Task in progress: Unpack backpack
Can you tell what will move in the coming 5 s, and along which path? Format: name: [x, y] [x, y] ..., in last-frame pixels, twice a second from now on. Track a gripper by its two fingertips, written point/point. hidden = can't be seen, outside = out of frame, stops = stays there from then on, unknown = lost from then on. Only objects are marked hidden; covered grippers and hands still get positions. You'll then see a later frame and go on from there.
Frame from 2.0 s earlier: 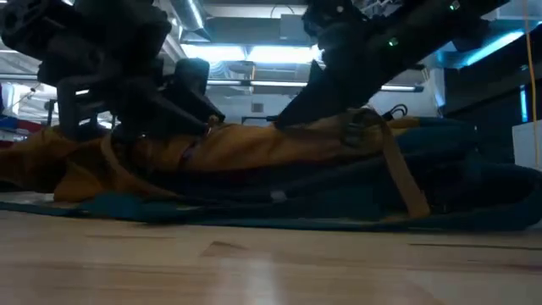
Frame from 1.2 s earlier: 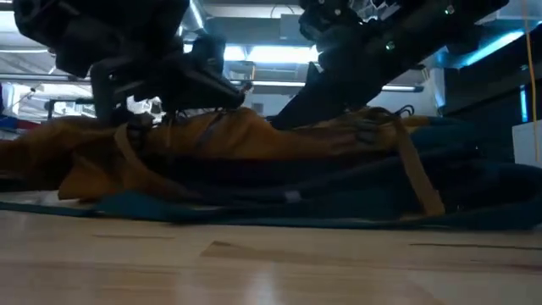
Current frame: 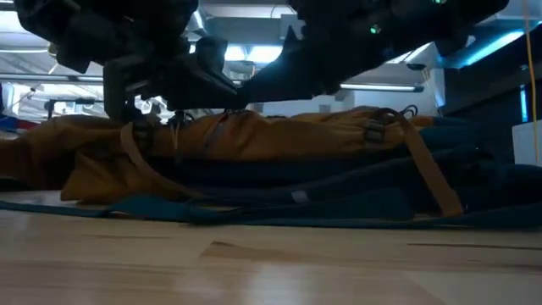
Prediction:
left gripper: [244, 103]/[247, 98] [243, 106]/[246, 102] [243, 112]/[246, 107] [243, 115]/[247, 109] [243, 114]/[247, 108] [242, 116]/[246, 111] stops
right gripper: [240, 99]/[236, 93] [234, 108]/[231, 102] [241, 98]/[237, 92] [248, 95]/[244, 88] [247, 101]/[242, 93] [242, 104]/[238, 97] [235, 110]/[232, 104] [237, 112]/[233, 106] [241, 114]/[237, 108] [243, 117]/[240, 111] [243, 118]/[239, 113]

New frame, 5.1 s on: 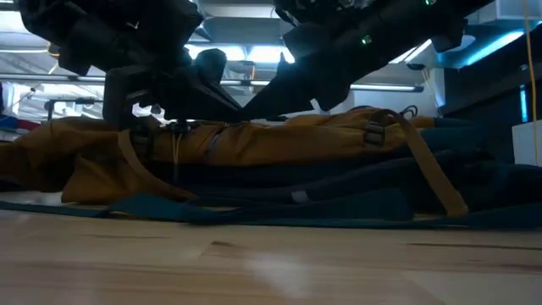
orange and teal backpack: [285, 169] [285, 169] [286, 170] [286, 172] [286, 172] [284, 170] [281, 161] [286, 151] [293, 153] [303, 160] [310, 165]
left gripper: [243, 119]/[246, 114] [236, 121]/[245, 112] [225, 135]/[234, 125] [213, 150]/[220, 141] [208, 152]/[214, 143] [195, 155]/[202, 144] [171, 132]/[178, 123] [180, 102]/[185, 96] [194, 98]/[198, 91] [215, 94]/[220, 87] [239, 97]/[244, 89]
right gripper: [242, 119]/[239, 114] [246, 123]/[242, 118] [247, 124]/[243, 119] [247, 124]/[242, 119] [256, 118]/[253, 113] [290, 117]/[285, 114] [344, 95]/[340, 92] [376, 84]/[372, 79] [385, 87]/[381, 82] [391, 95]/[386, 90] [392, 100]/[387, 94]

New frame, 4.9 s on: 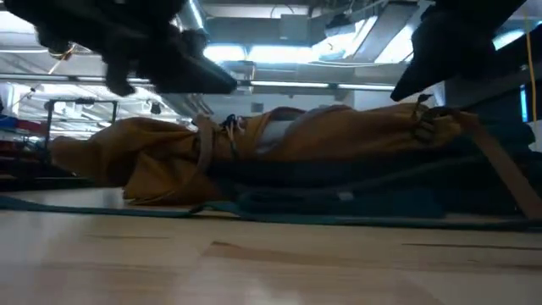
orange and teal backpack: [310, 165] [311, 165] [311, 168] [311, 168] [312, 169] [310, 173] [308, 173] [308, 158] [304, 153] [294, 160] [285, 167]
left gripper: [231, 91]/[237, 84] [269, 121]/[273, 110] [273, 144]/[281, 135] [270, 144]/[278, 134] [263, 151]/[268, 138] [252, 161]/[258, 152] [244, 157]/[250, 151] [252, 106]/[256, 101] [249, 85]/[253, 79] [223, 104]/[228, 98] [204, 107]/[209, 101]
right gripper: [395, 101]/[390, 96] [380, 94]/[375, 89] [349, 86]/[345, 80] [321, 109]/[315, 103] [323, 119]/[318, 113] [317, 114]/[312, 108] [308, 108]/[303, 103] [317, 141]/[310, 135] [324, 149]/[318, 143] [341, 122]/[336, 116] [368, 98]/[363, 92]

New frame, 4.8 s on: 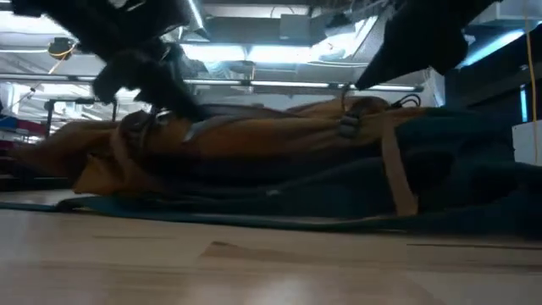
orange and teal backpack: [286, 166] [282, 168] [271, 171] [250, 172] [229, 170] stops
left gripper: [201, 121]/[207, 115] [208, 87]/[214, 80] [221, 63]/[226, 55] [245, 92]/[250, 86] [253, 86]/[257, 80] [262, 91]/[266, 85] [273, 103]/[277, 96] [280, 112]/[284, 105] [273, 109]/[278, 103] [265, 107]/[271, 101] [264, 108]/[269, 102]
right gripper: [360, 90]/[355, 85] [381, 110]/[376, 103] [384, 124]/[379, 115] [346, 114]/[341, 108] [298, 110]/[294, 104] [297, 111]/[293, 105] [296, 115]/[292, 109] [295, 118]/[292, 113] [297, 119]/[293, 114] [298, 119]/[295, 114] [293, 115]/[289, 108]

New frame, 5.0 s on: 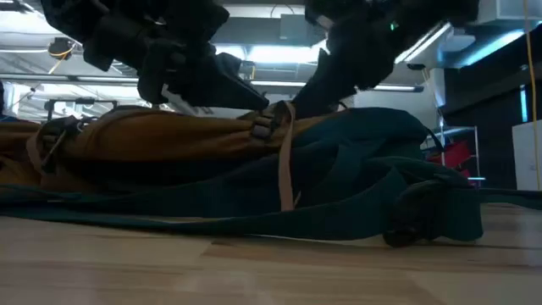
orange and teal backpack: [227, 172] [227, 169] [226, 162] [225, 156] [224, 154] [224, 155] [230, 154] [239, 152] [247, 150] stops
left gripper: [264, 108]/[269, 102] [266, 87]/[270, 81] [264, 68]/[269, 61] [263, 48]/[267, 41] [264, 41]/[268, 35] [264, 45]/[268, 39] [224, 71]/[230, 64] [172, 94]/[179, 86] [122, 87]/[129, 82] [129, 82]/[140, 76] [136, 76]/[151, 69]
right gripper: [293, 115]/[289, 108] [293, 105]/[290, 100] [285, 92]/[282, 86] [277, 80]/[273, 71] [269, 86]/[266, 77] [272, 100]/[268, 92] [290, 101]/[287, 92] [310, 99]/[307, 89] [318, 99]/[314, 88] stops

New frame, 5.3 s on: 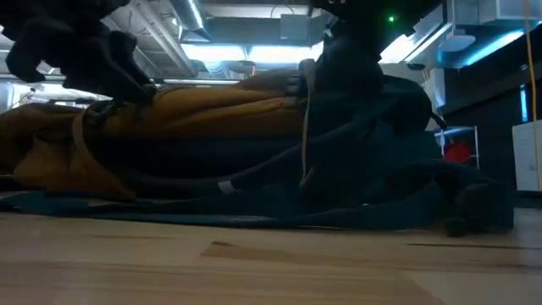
orange and teal backpack: [251, 151] [248, 150] [240, 147] [238, 148] [236, 149] [236, 149] [236, 149] [236, 149] [236, 148] [233, 152] [230, 156]
left gripper: [148, 103]/[157, 89] [143, 94]/[151, 83] [131, 83]/[147, 77] [131, 81]/[149, 75] [134, 82]/[152, 75] [152, 83]/[167, 74] [170, 84]/[182, 73] [156, 84]/[165, 77] [125, 95]/[133, 90] [103, 118]/[110, 111] [92, 107]/[100, 101]
right gripper: [318, 99]/[315, 88] [318, 97]/[315, 86] [311, 92]/[308, 82] [308, 93]/[305, 83] [307, 96]/[303, 85] [307, 96]/[304, 85] [307, 97]/[304, 86] [306, 94]/[303, 84] [304, 91]/[300, 80] [299, 91]/[295, 82] [296, 96]/[293, 87]

